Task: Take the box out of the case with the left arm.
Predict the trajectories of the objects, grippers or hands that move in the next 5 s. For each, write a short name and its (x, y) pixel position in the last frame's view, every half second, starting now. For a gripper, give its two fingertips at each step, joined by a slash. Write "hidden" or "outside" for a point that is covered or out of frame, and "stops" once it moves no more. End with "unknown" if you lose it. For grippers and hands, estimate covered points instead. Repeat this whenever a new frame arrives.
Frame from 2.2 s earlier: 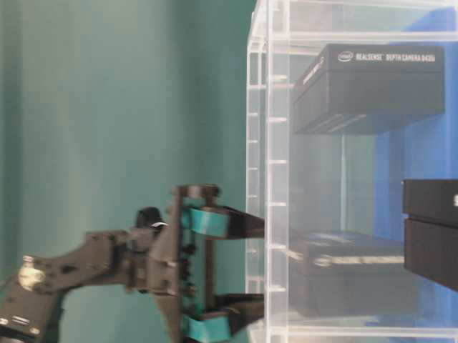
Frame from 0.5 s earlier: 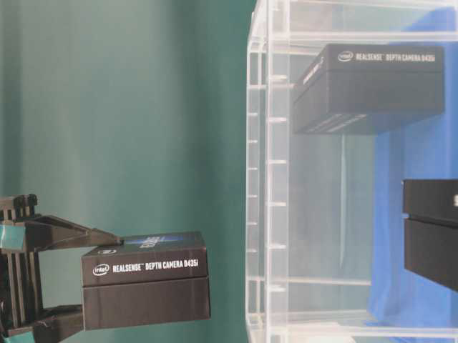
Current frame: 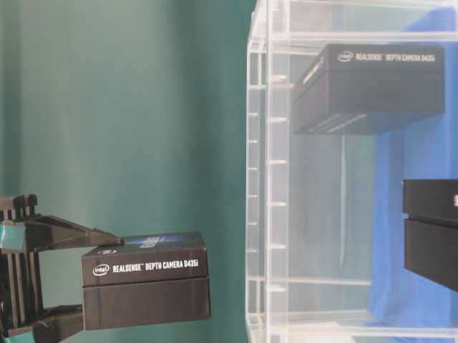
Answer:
black RealSense camera box: (146, 280) (146, 280) (146, 280) (133, 297) (115, 331) (199, 340) (313, 342) (404, 342) (437, 342) stops
robot's left gripper: (120, 299)/(116, 246) (120, 298)/(115, 246) (120, 299)/(116, 246) (107, 313)/(104, 254) outside/(70, 291) outside/(73, 328) outside outside outside outside outside

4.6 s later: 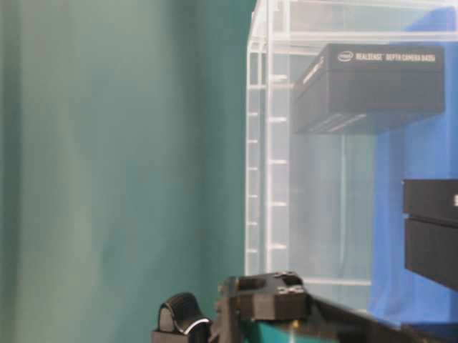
robot's left gripper: outside outside/(457, 337) outside/(308, 325) outside outside outside outside outside outside outside outside

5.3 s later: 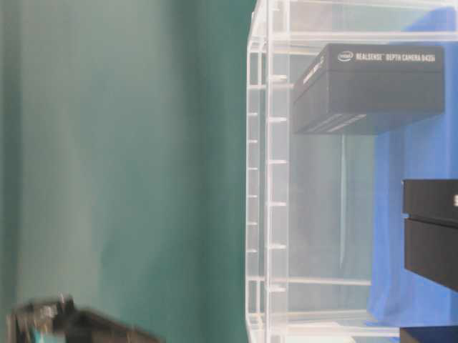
robot's left gripper: outside/(158, 330) (175, 271)/(164, 187) (197, 174)/(183, 87) (237, 133)/(224, 47) (251, 133)/(239, 49) (251, 134)/(239, 51) (251, 134)/(239, 51) (251, 134)/(239, 51) (251, 137)/(240, 53) (255, 139)/(245, 56) (297, 142)/(289, 61)

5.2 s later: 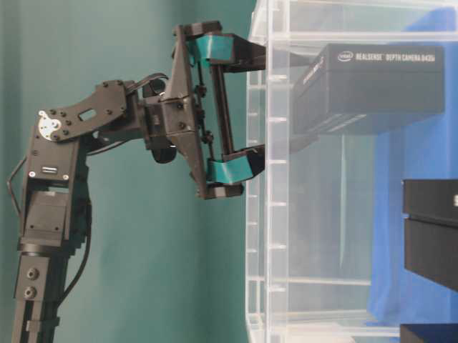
black RealSense camera box: (369, 89) (369, 91) (369, 93) (369, 95) (338, 95) (258, 93) (174, 96) (165, 101) stops
robot's left gripper: (311, 141)/(302, 61) (333, 146)/(323, 67) (333, 130)/(327, 79) (332, 129)/(325, 79) (318, 131)/(312, 80) (214, 130)/(205, 78) (154, 141)/(144, 87) stops

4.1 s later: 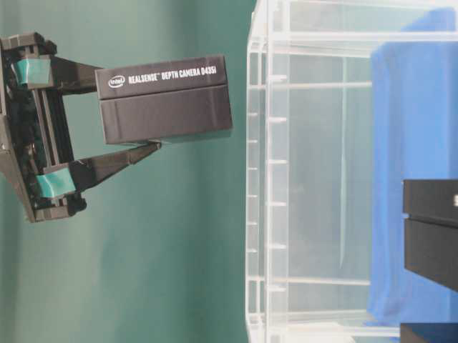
black RealSense camera box: (164, 101) (164, 100) (164, 99) (164, 99) (164, 99) (159, 93) (140, 69) (121, 44) (171, 31) (346, 23) (429, 44)
robot's left gripper: (152, 142)/(142, 87) (152, 141)/(142, 87) (152, 141)/(142, 86) (152, 141)/(142, 86) (152, 141)/(142, 86) (147, 137)/(136, 82) (130, 117)/(115, 47) (92, 109)/(71, 7) (137, 110)/(119, 10) (308, 91)/outside (429, 99)/(409, 4)

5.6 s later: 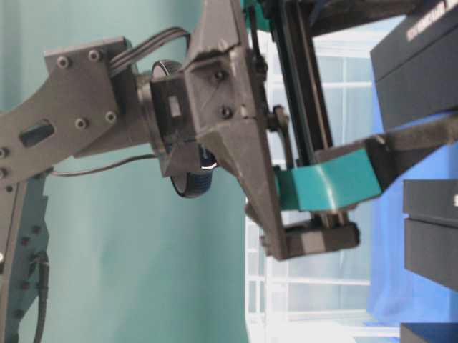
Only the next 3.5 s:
robot's left gripper: outside/(447, 5) outside/(450, 6) outside (357, 155)/(324, 10) (195, 146)/(156, 2) (194, 235)/(168, 92) outside/(143, 334) outside

